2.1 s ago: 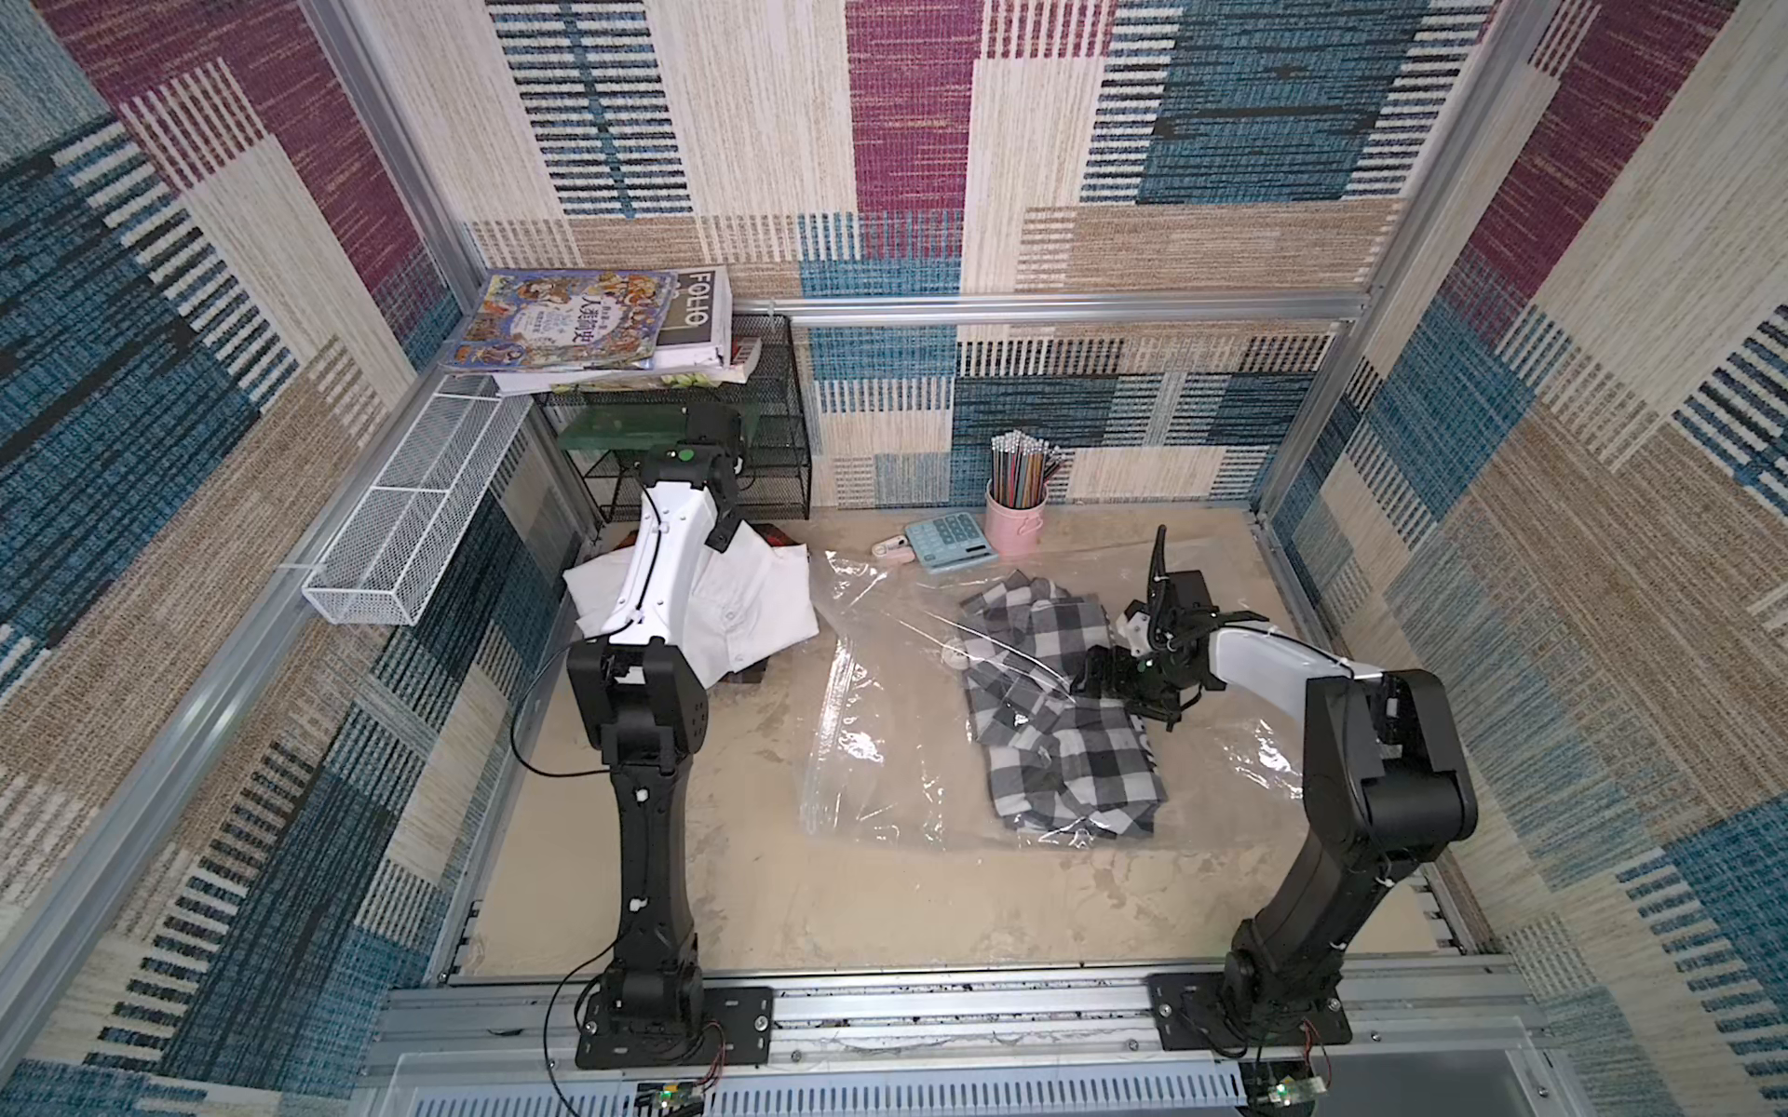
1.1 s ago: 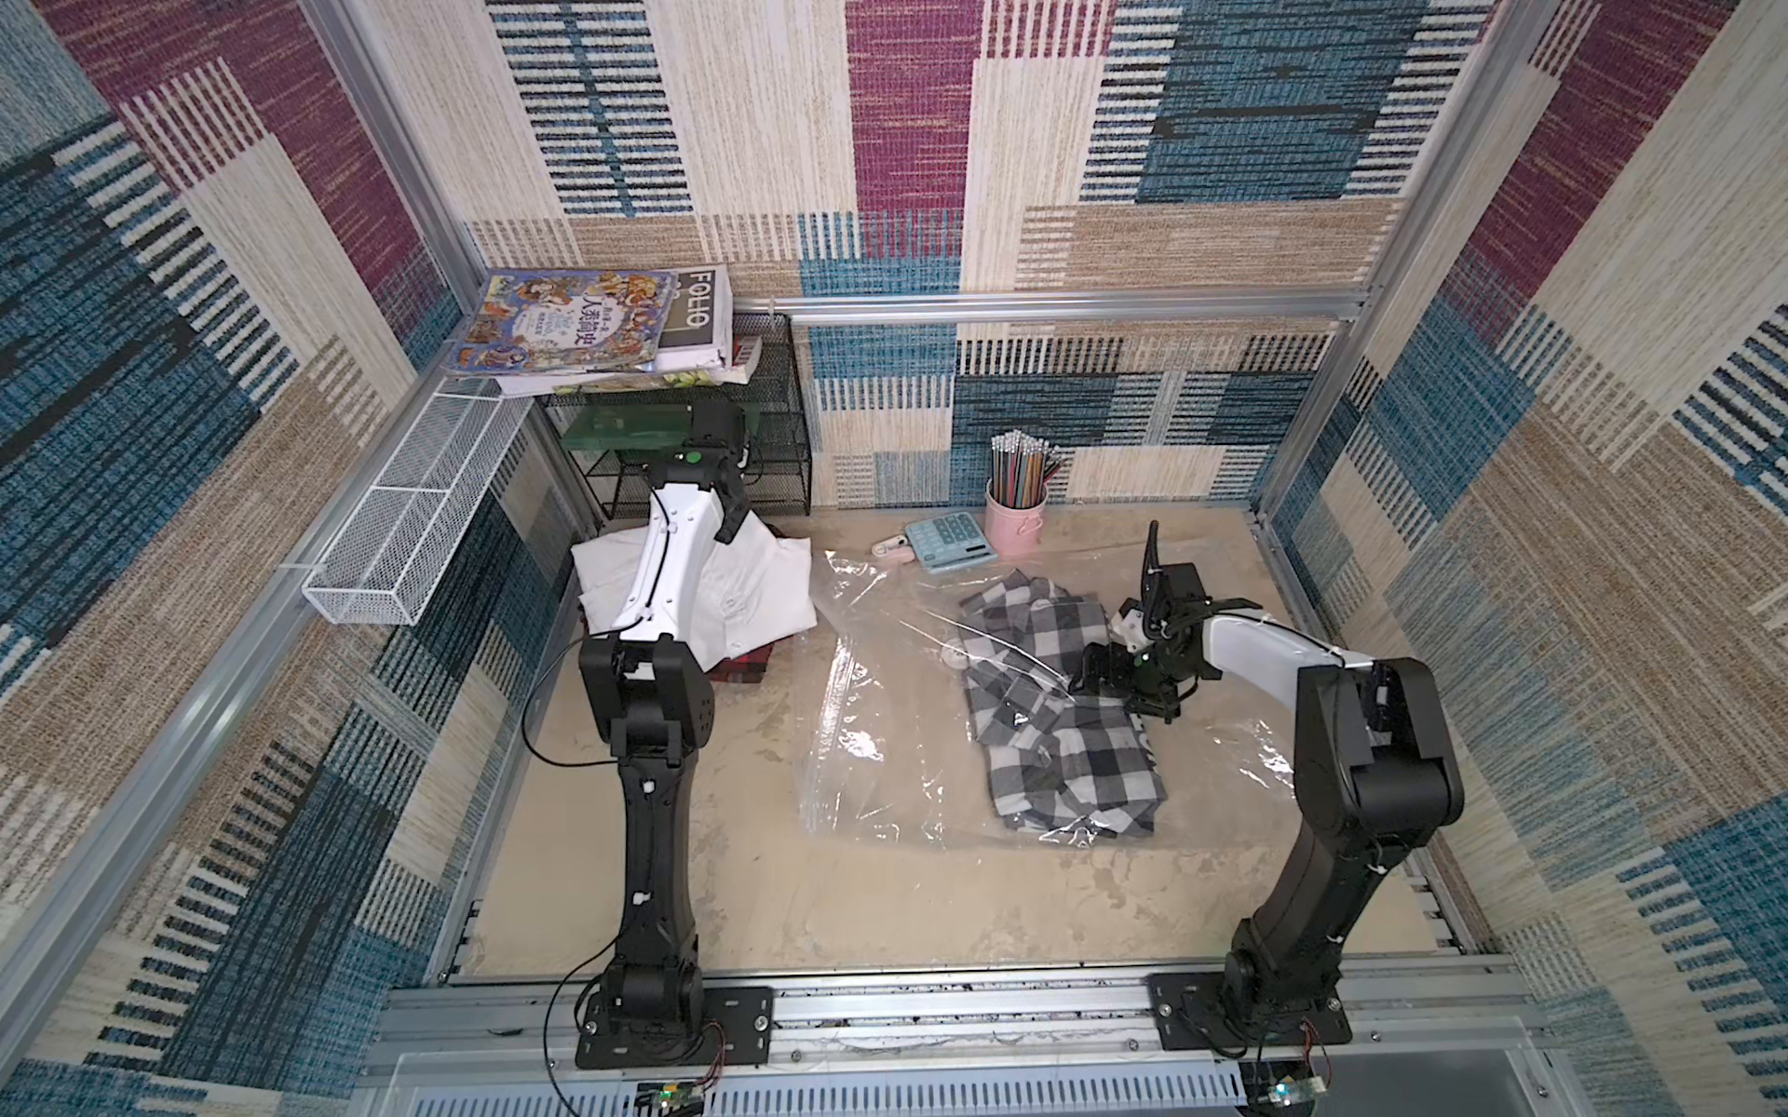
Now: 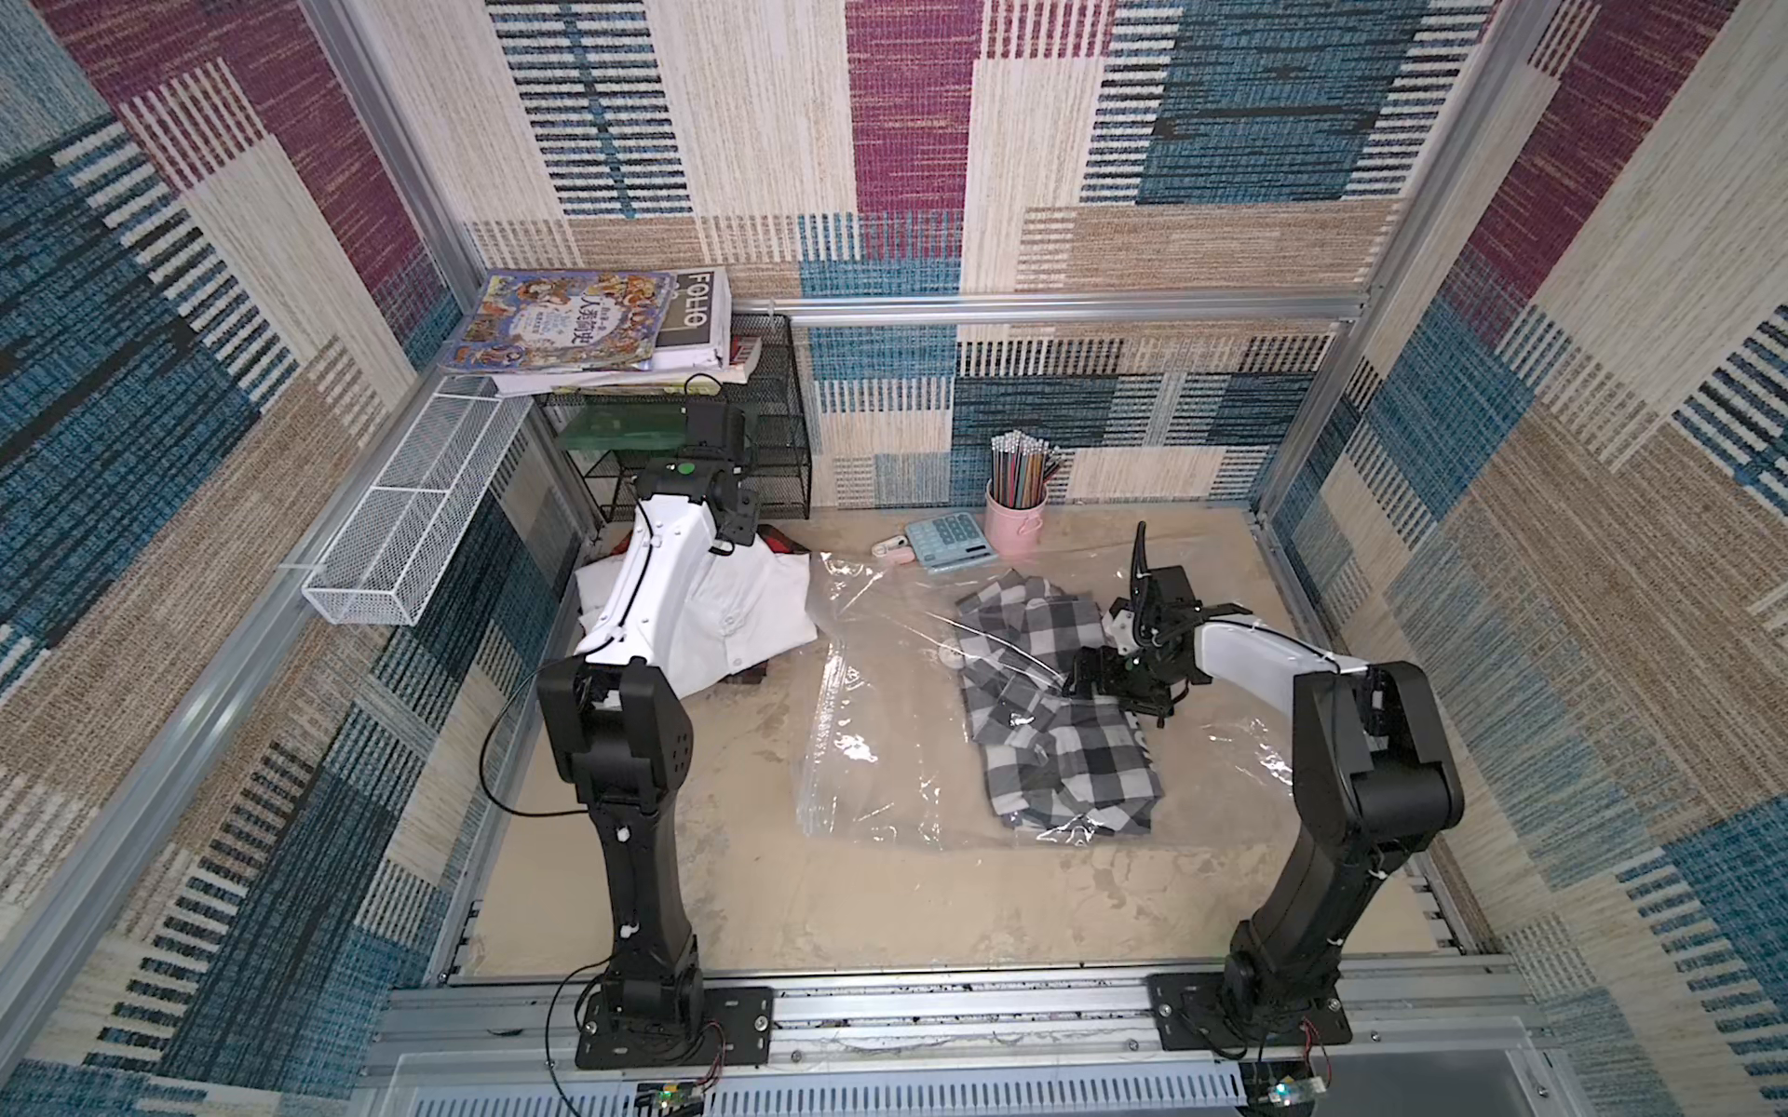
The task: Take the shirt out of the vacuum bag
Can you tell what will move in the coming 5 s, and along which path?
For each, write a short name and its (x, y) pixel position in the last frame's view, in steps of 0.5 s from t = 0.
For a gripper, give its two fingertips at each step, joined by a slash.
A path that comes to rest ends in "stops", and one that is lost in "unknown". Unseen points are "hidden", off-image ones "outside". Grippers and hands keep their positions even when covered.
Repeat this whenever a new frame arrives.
white folded shirt: (701, 612) (701, 612) (701, 612) (701, 612) (702, 612) (703, 612) (704, 603) (701, 583) stops
robot's left gripper: (688, 512)/(738, 523) (653, 650)/(706, 631) (603, 674)/(645, 627) (573, 634)/(621, 591) (591, 620)/(627, 593) (612, 608)/(616, 605) (623, 576)/(627, 573) (630, 546)/(634, 543) (624, 526)/(627, 523) (622, 527)/(661, 496) (593, 551)/(650, 512)
robot's right gripper: (1063, 694)/(1118, 707) (1059, 689)/(1112, 703) (1077, 684)/(1128, 701) (1074, 680)/(1123, 696) (1073, 681)/(1122, 697) (1073, 681)/(1122, 697) (1071, 679)/(1121, 695) (1069, 678)/(1119, 694) (1067, 675)/(1117, 691) (1084, 674)/(1134, 694) (1131, 684)/(1181, 713)

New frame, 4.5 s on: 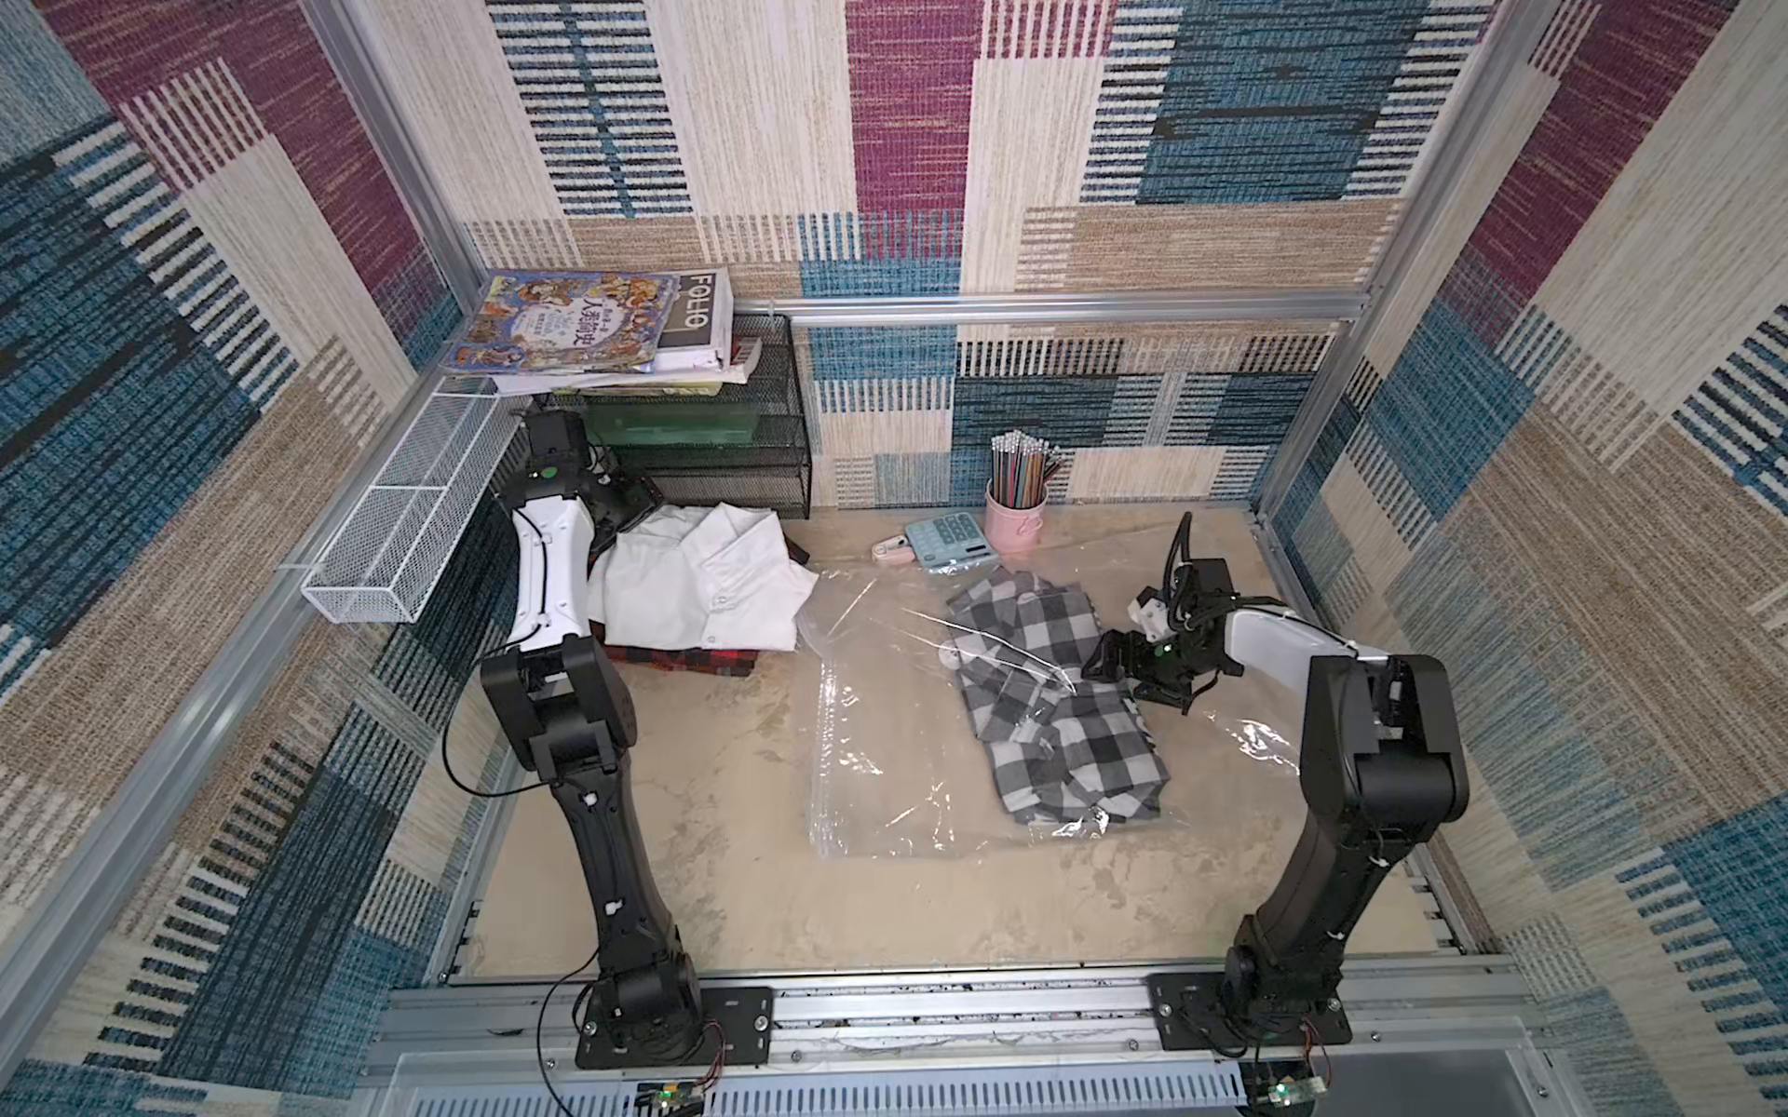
robot's left gripper: (622, 527)/(661, 496) (593, 551)/(650, 512) (564, 577)/(626, 536) (652, 635)/(715, 594) (799, 726)/(842, 696) (783, 744)/(826, 714) (801, 746)/(823, 731) (867, 731)/(897, 713) (870, 747)/(905, 726) (870, 752)/(906, 729) (903, 739)/(937, 714)
robot's right gripper: (1084, 674)/(1134, 694) (1131, 684)/(1181, 713) (1153, 683)/(1206, 714) (1114, 668)/(1171, 688) (1192, 666)/(1247, 698) (1140, 680)/(1194, 703) (1078, 692)/(1129, 706) (1112, 689)/(1165, 709) (1289, 650)/(1348, 692) (1221, 684)/(1274, 720) (1186, 688)/(1217, 702)

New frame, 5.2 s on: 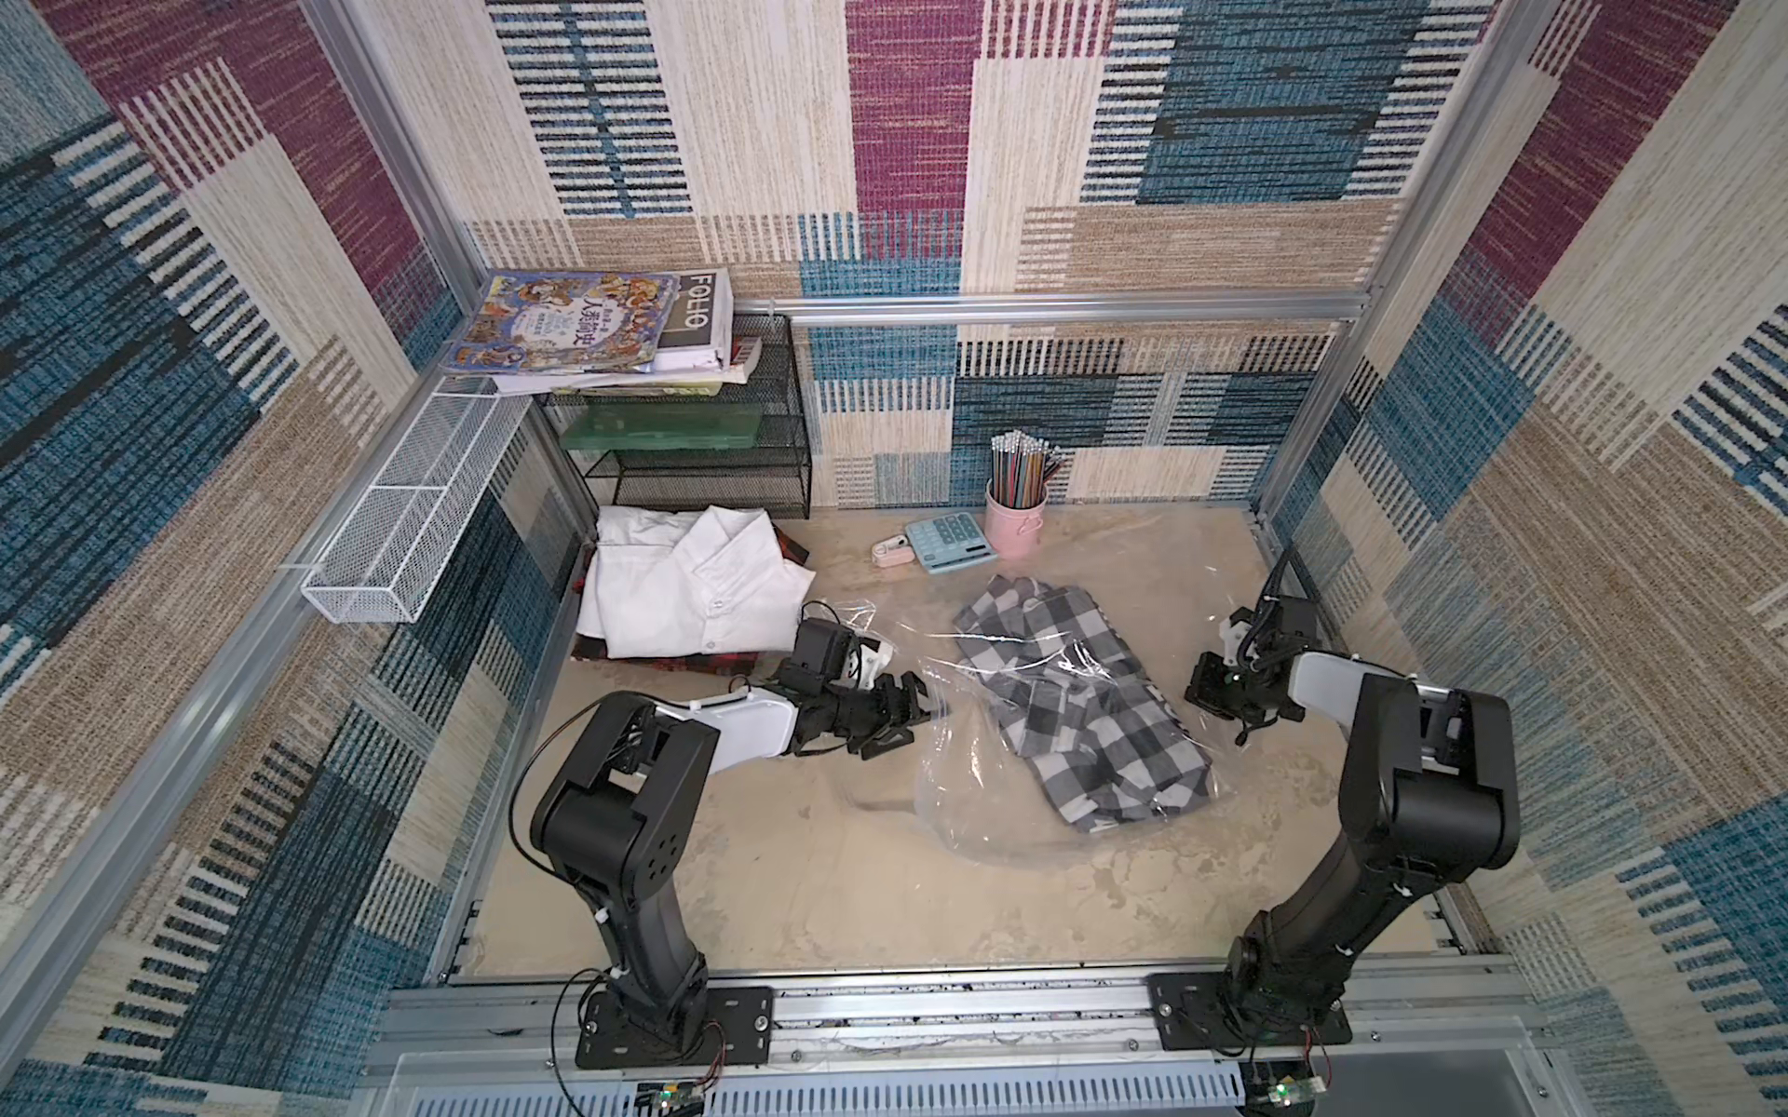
black and white checked shirt: (1081, 707) (1062, 706) (1057, 696) (1036, 708) (1041, 729) (1045, 732) (1045, 732) (1041, 731) (1033, 726) (1029, 726) (995, 725)
clear plastic vacuum bag: (1092, 693) (1065, 666) (1070, 639) (1068, 639) (1116, 690) (1133, 703) (1133, 704) (1119, 707) (1106, 707) stops
robot's left gripper: (915, 737)/(950, 711) (910, 749)/(951, 718) (925, 737)/(959, 700) (933, 734)/(964, 698) (945, 738)/(985, 707) (945, 743)/(986, 714) (948, 747)/(988, 719) (953, 756)/(993, 728) (965, 766)/(1000, 736) (983, 764)/(987, 761) (956, 758)/(959, 757)
robot's right gripper: (1186, 702)/(1187, 702) (1181, 636)/(1181, 637) (1187, 577)/(1188, 577) (1202, 574)/(1203, 575) (1216, 653)/(1258, 686) (1234, 595)/(1291, 630) (1138, 689)/(1159, 704) (1127, 737)/(1128, 738) (1100, 730)/(1100, 730) (1092, 730)/(1092, 730) (1094, 712)/(1114, 727)

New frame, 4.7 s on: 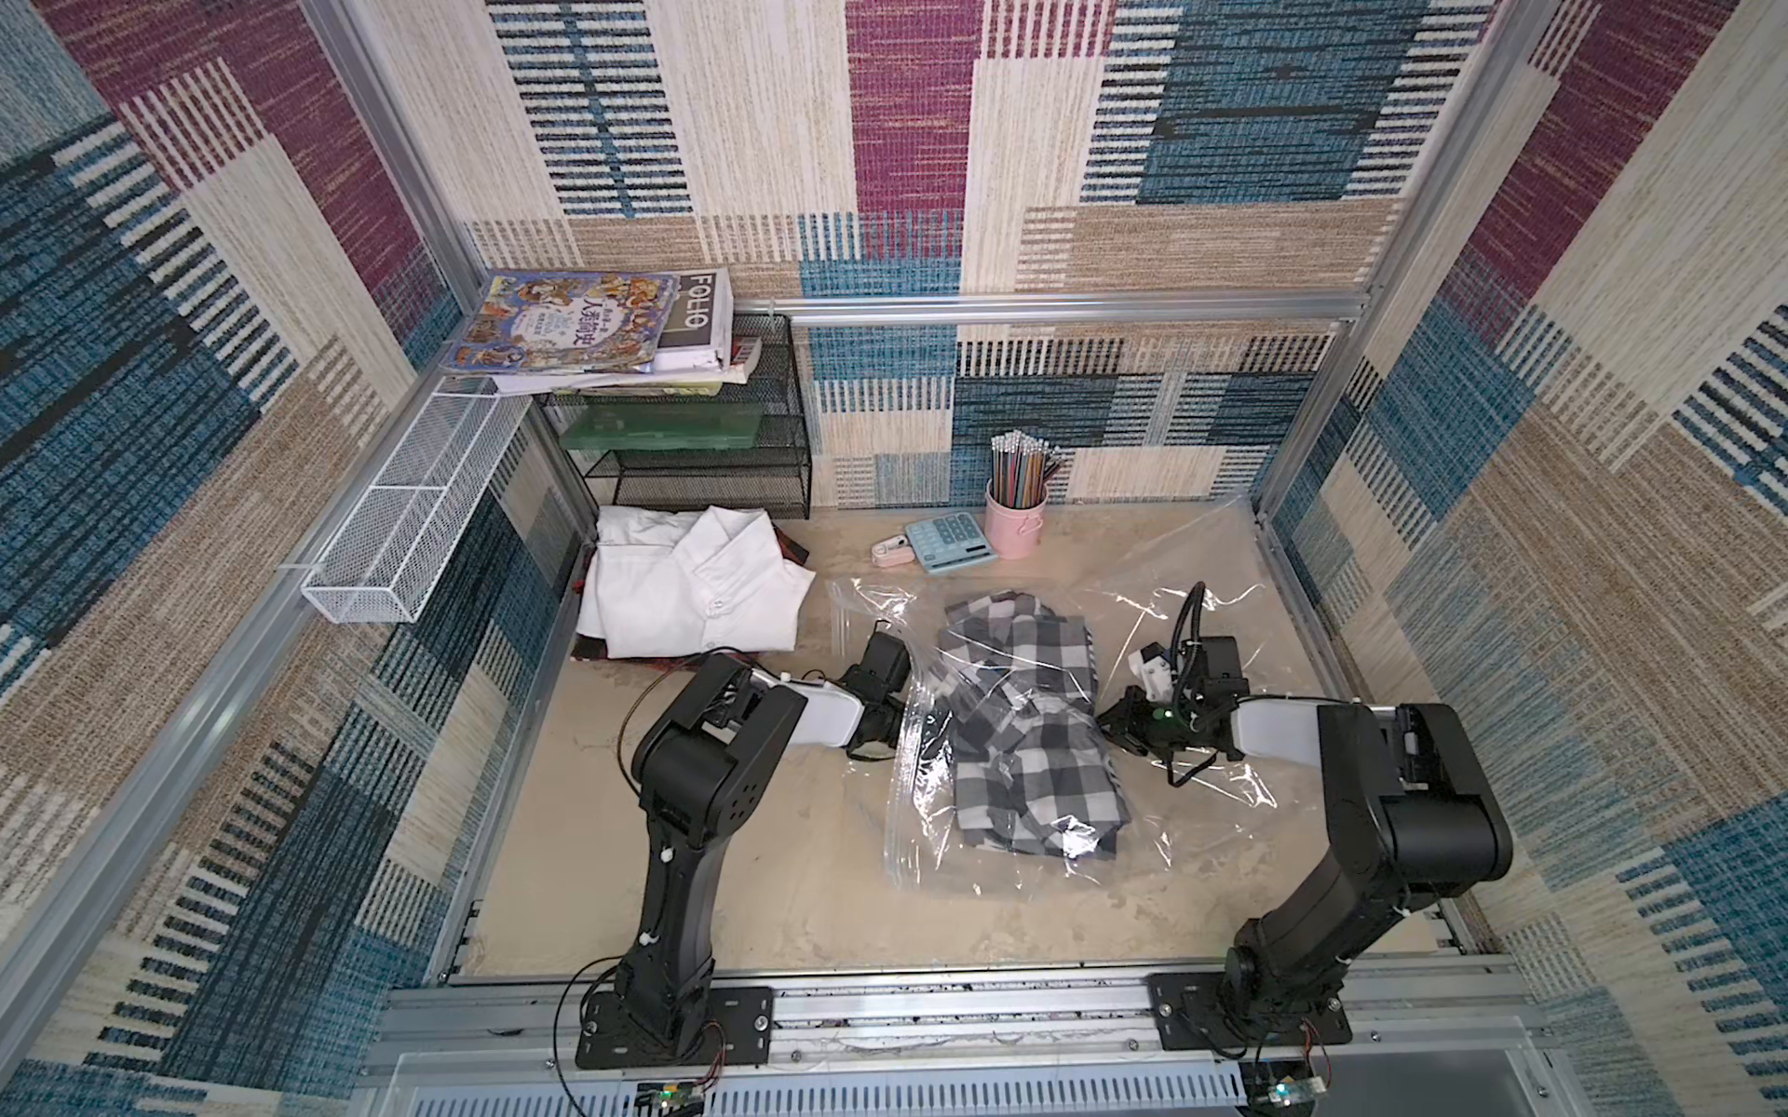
black and white checked shirt: (1028, 726) (978, 724) (927, 722) (877, 720) (838, 700) (799, 679) (762, 657) (733, 632) (710, 613) (699, 604) (696, 600)
robot's left gripper: (982, 763)/(984, 761) (941, 759)/(944, 758) (888, 738)/(891, 738) (824, 729)/(828, 730) (760, 695)/(763, 696) (714, 644)/(716, 646) (665, 608)/(667, 610) (643, 579)/(646, 581) (645, 557)/(649, 559) stops
robot's right gripper: (1092, 730)/(1092, 730) (1098, 706)/(1120, 723) (1098, 697)/(1123, 712) (1100, 686)/(1127, 700) (1104, 683)/(1131, 697) stops

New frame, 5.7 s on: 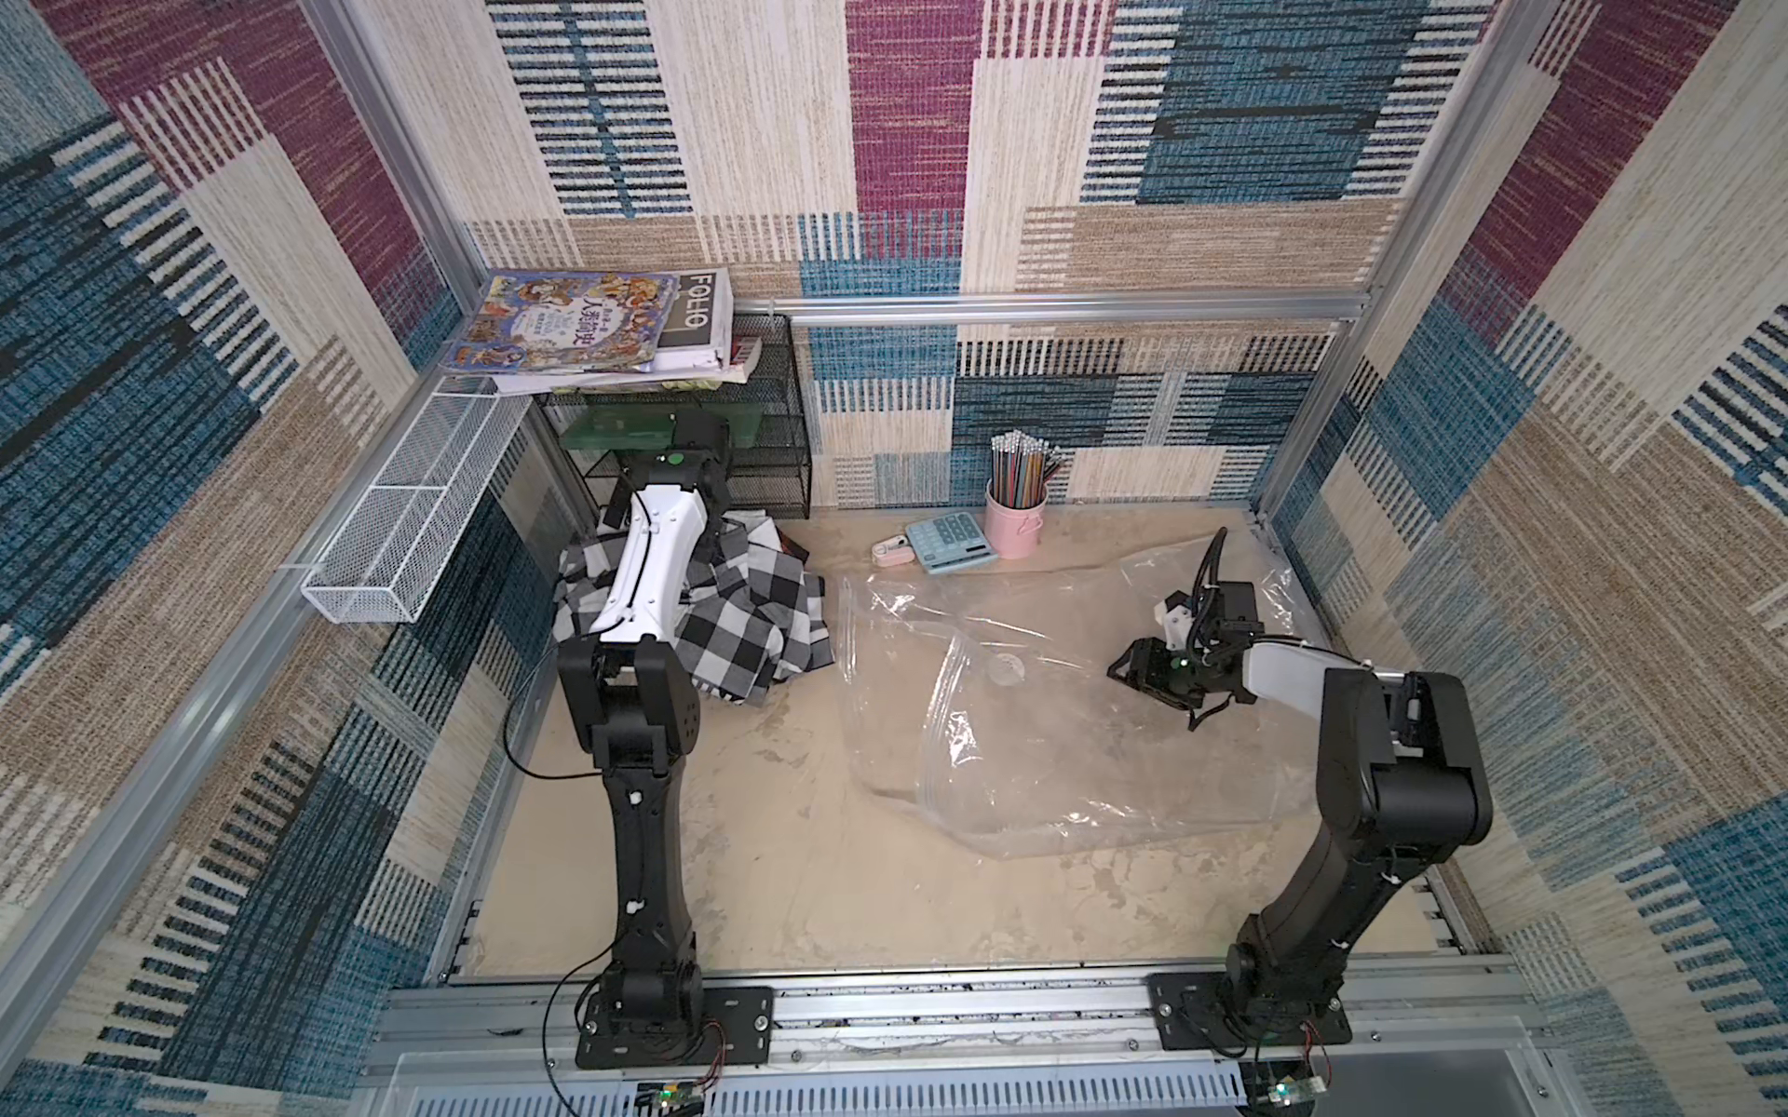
clear plastic vacuum bag: (1081, 701) (1101, 709) (1114, 715) (1119, 715) (1088, 720) (1076, 720) stops
robot's left gripper: (616, 520)/(682, 545) (615, 513)/(692, 529) (654, 582)/(734, 577) (698, 633)/(770, 616) (686, 647)/(760, 628) (691, 663)/(764, 641) (713, 639)/(779, 617) (697, 592)/(765, 577) (744, 620)/(800, 601) (739, 639)/(797, 622) (712, 624)/(776, 607)
robot's right gripper: (1113, 679)/(1141, 693) (1120, 682)/(1172, 708) (1096, 662)/(1142, 684) (1044, 722)/(1093, 743) (937, 723)/(986, 738) (943, 731)/(996, 744) (1031, 629)/(1083, 642) (1235, 619)/(1301, 648) (1245, 698)/(1296, 742) (1255, 679)/(1305, 723) (1191, 632)/(1247, 654)

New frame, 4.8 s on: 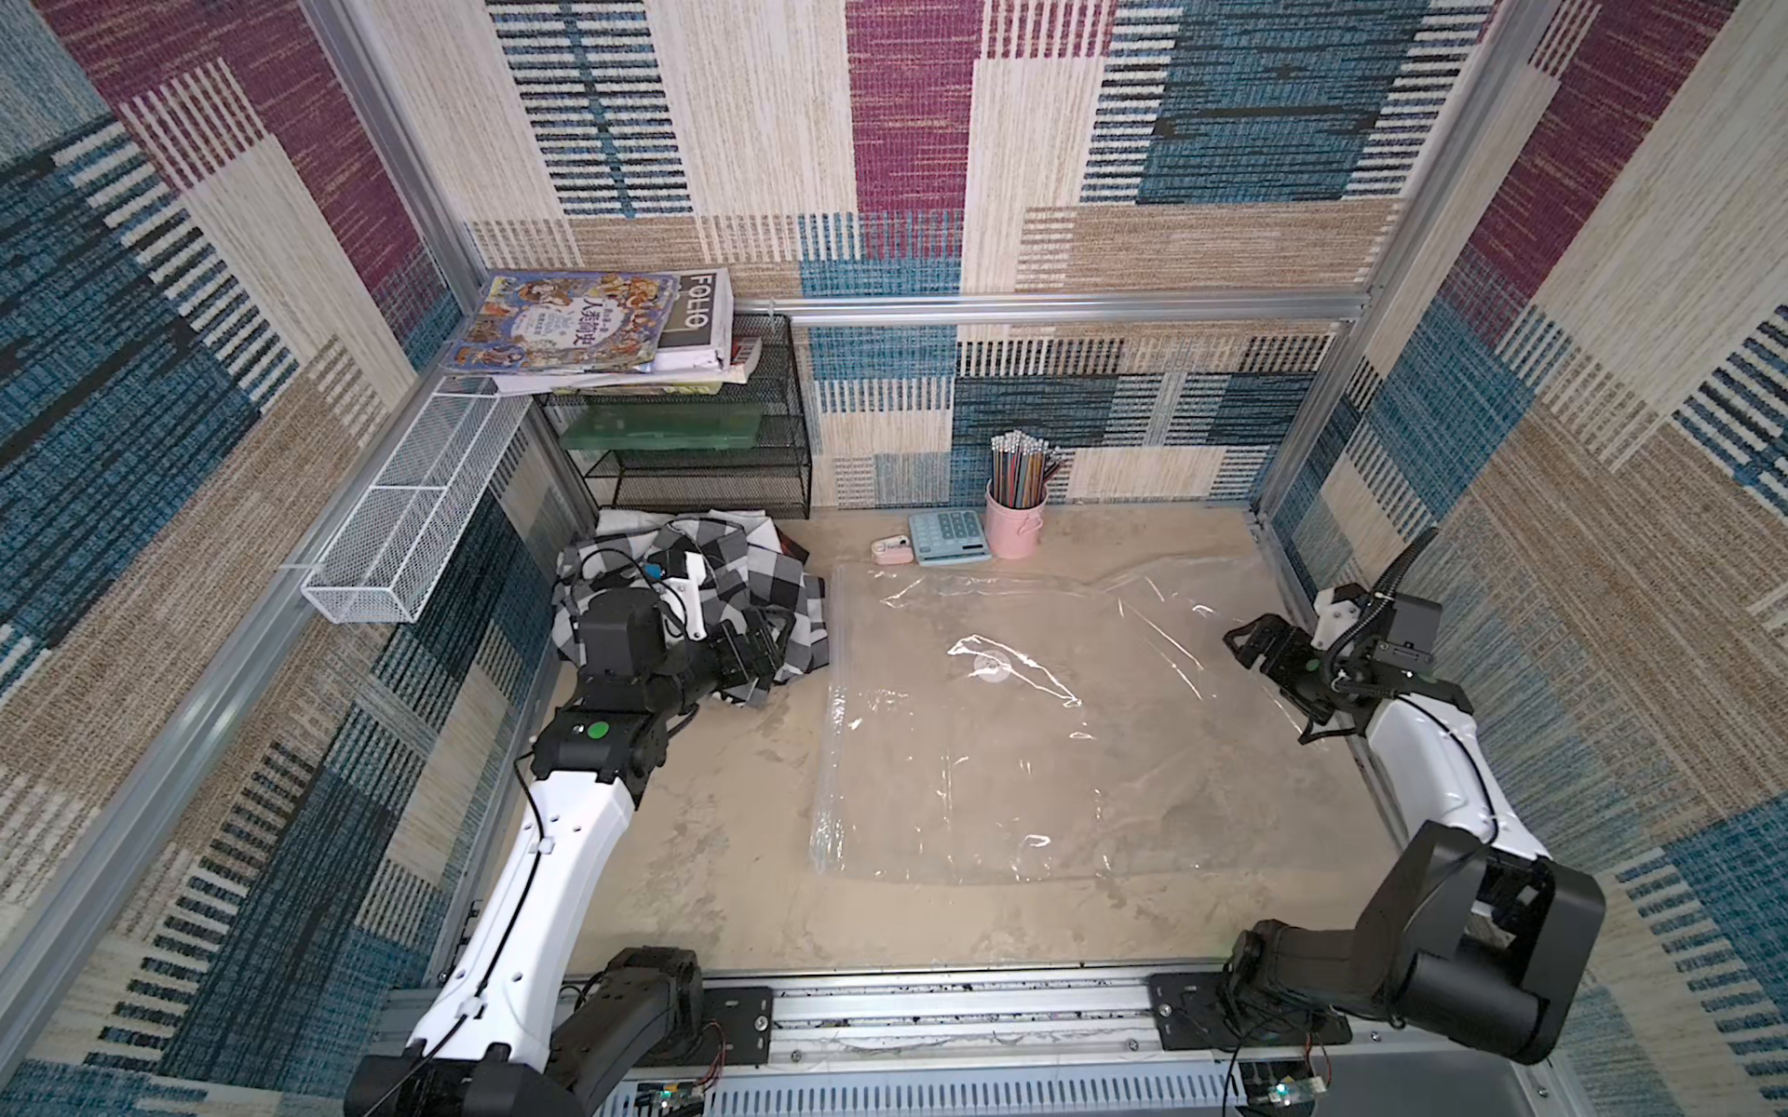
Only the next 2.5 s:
robot's left gripper: (732, 635)/(792, 617) (674, 654)/(743, 635) (675, 700)/(744, 695) (688, 669)/(756, 670) stops
robot's right gripper: (1230, 636)/(1278, 675) (1192, 656)/(1261, 669) (1195, 651)/(1269, 660) (1179, 676)/(1254, 679) (1177, 661)/(1247, 667) (1177, 661)/(1247, 667)

